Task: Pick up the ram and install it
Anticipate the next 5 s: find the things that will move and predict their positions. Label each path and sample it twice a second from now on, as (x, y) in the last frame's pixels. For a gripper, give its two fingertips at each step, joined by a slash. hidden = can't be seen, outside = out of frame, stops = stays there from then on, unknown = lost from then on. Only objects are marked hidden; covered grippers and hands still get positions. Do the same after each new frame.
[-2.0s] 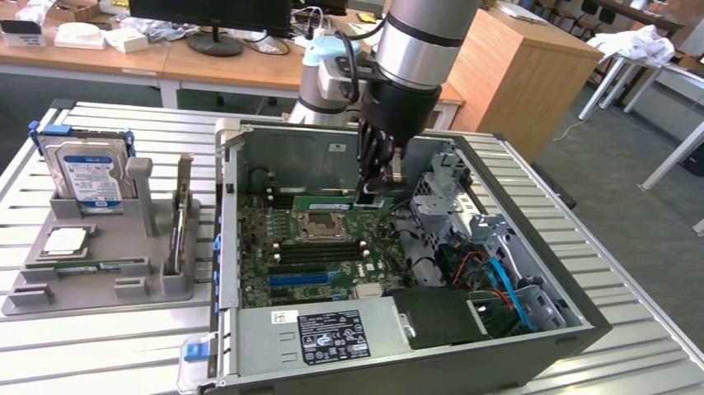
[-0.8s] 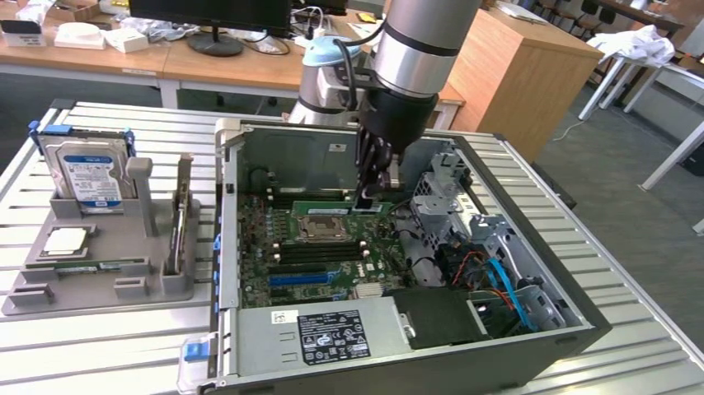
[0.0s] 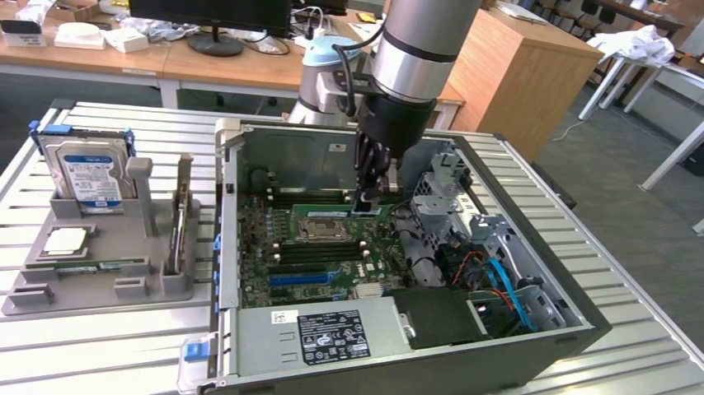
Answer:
green RAM stick: (340, 212) (339, 214) (339, 217) (338, 220) (337, 223) stops
black robot gripper: (362, 212)/(363, 206) (361, 214)/(362, 209) (361, 217)/(362, 211) (360, 220)/(361, 214) (359, 223)/(360, 218) (358, 226)/(359, 221) (357, 228)/(358, 223) (357, 227)/(358, 222) stops

